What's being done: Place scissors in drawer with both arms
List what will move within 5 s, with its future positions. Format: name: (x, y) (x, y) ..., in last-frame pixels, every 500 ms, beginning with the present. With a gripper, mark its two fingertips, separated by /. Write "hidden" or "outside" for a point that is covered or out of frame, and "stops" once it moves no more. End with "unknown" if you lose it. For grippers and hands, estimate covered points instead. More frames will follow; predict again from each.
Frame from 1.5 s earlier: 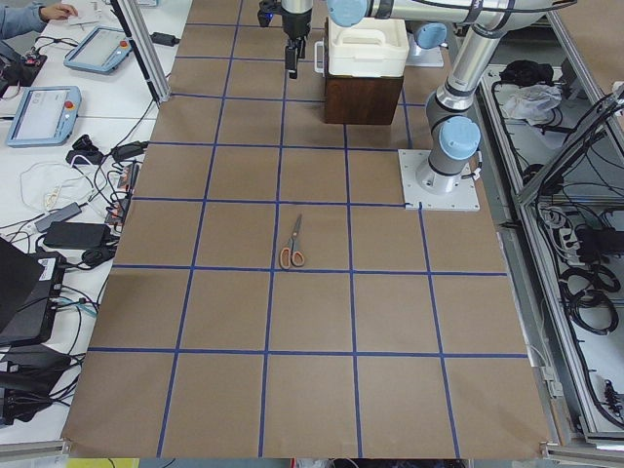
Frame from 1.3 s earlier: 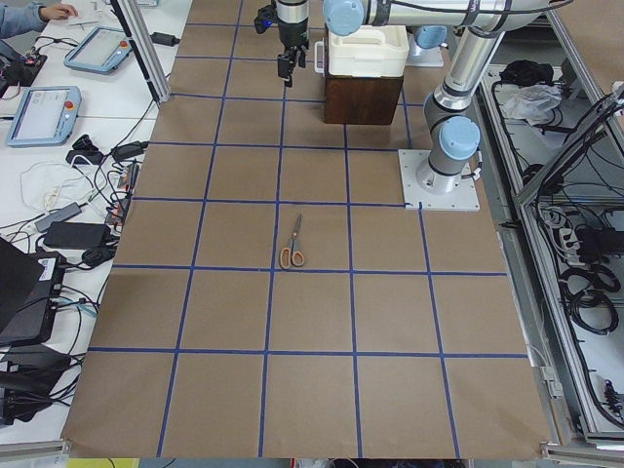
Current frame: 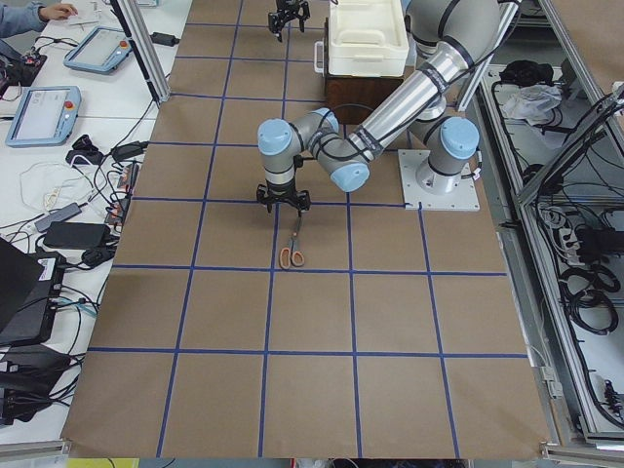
robot's left gripper: (272, 212)/(300, 216) (278, 233)/(305, 238) (282, 239)/(309, 242) (283, 241)/(307, 244) (289, 243)/(302, 245) (286, 243)/(297, 244) (286, 243)/(294, 244) (289, 244)/(293, 244) (282, 240)/(299, 242) (284, 236)/(304, 237) (287, 241)/(308, 242)
robot's right gripper: (282, 43)/(302, 34) (287, 54)/(308, 45) (291, 60)/(312, 51) (295, 63)/(316, 53) (297, 66)/(317, 55) (299, 67)/(319, 56) (300, 68)/(320, 57) stops

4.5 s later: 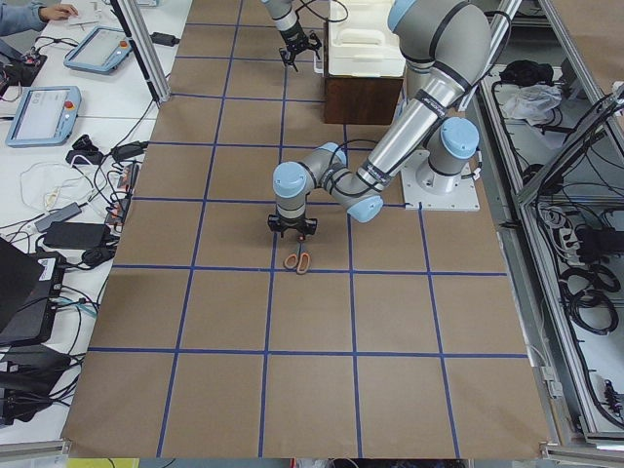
orange-handled scissors: (299, 251) (299, 251) (299, 251) (299, 250) (298, 249) (297, 248) (292, 239) (282, 219) (268, 172) (261, 121) (267, 87)
wooden drawer with white handle: (346, 62) (344, 62) (342, 62) (339, 62) (336, 62) (332, 62) (328, 62) (325, 62) (321, 62) (316, 62) (312, 62)
robot's left gripper: (284, 235)/(304, 237) (287, 241)/(307, 241) (290, 244)/(310, 244) (293, 247)/(312, 247) (296, 247)/(308, 247) (296, 247)/(306, 247) (290, 240)/(299, 241) (281, 222)/(291, 223) (263, 171)/(273, 172) (257, 119)/(267, 120) (264, 85)/(274, 85)
robot's right gripper: (299, 72)/(319, 61) (298, 72)/(318, 61) (296, 73)/(316, 62) (292, 73)/(312, 62) (286, 73)/(307, 62) (284, 71)/(304, 61) (280, 72)/(301, 62) (276, 72)/(297, 62) (273, 73)/(293, 63) (269, 72)/(289, 63) (266, 72)/(286, 62)

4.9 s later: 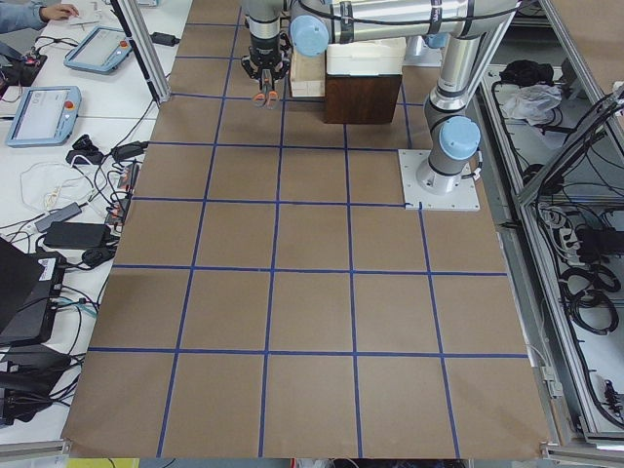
orange-handled scissors: (266, 89) (272, 82) (279, 75) (282, 71) (281, 72) (281, 72) (285, 67) (290, 62) (294, 56) (300, 54) (306, 51)
robot's left gripper: (262, 91)/(272, 91) (275, 75)/(284, 75) (277, 74)/(287, 73) (278, 73)/(288, 72) (278, 73)/(288, 71) (277, 74)/(287, 73) (277, 71)/(287, 70) (278, 70)/(287, 69) (290, 58)/(298, 57) (304, 49)/(312, 48) (306, 50)/(314, 49)
robot's right gripper: (267, 72)/(287, 62) (262, 71)/(282, 62) (259, 72)/(279, 63) (256, 72)/(276, 63) (254, 72)/(274, 63) (256, 70)/(276, 61) (261, 65)/(281, 56) (256, 50)/(277, 42) (254, 13)/(268, 1) outside outside

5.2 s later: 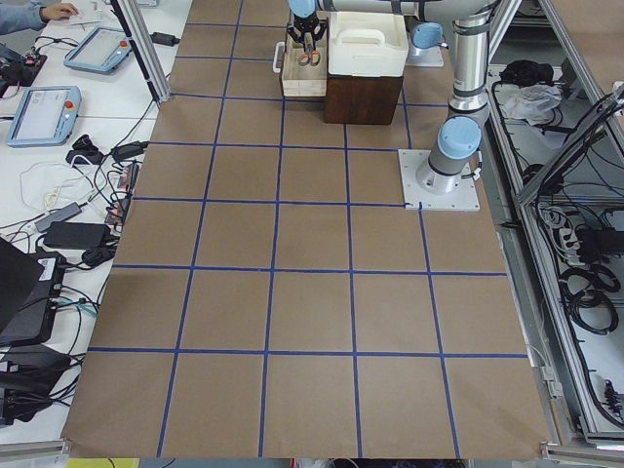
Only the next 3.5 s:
orange-handled scissors: (308, 51) (309, 59) (310, 66) stops
robot's left gripper: (306, 52)/(314, 51) (306, 56)/(314, 55) (307, 54)/(316, 53) (296, 44)/(314, 42) (272, 39)/(294, 31) (275, 56)/(286, 41) (286, 68)/(289, 48) (292, 74)/(295, 54)

